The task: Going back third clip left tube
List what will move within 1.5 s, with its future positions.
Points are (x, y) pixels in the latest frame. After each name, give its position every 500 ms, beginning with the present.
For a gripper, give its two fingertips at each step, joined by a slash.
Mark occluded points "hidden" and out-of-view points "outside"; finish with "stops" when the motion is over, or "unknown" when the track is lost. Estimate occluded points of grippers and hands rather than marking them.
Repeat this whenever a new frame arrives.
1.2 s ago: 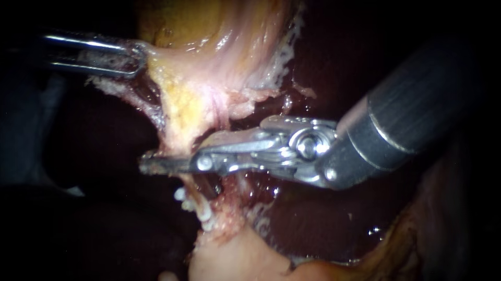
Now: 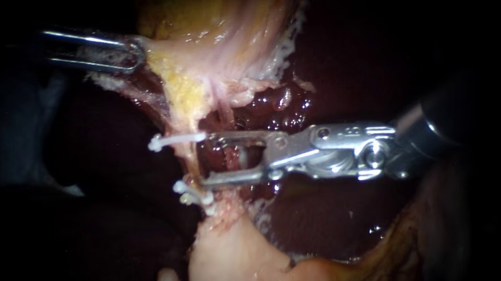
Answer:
white surgical clip: (176, 141) (175, 141) (178, 141) (189, 140)
left gripper: (144, 55)/(139, 60) (143, 55)/(139, 61) (147, 57)/(142, 62) (163, 61)/(158, 66)
right gripper: (207, 138)/(203, 183) (273, 144)/(270, 196) (299, 136)/(298, 190) (301, 137)/(301, 191)

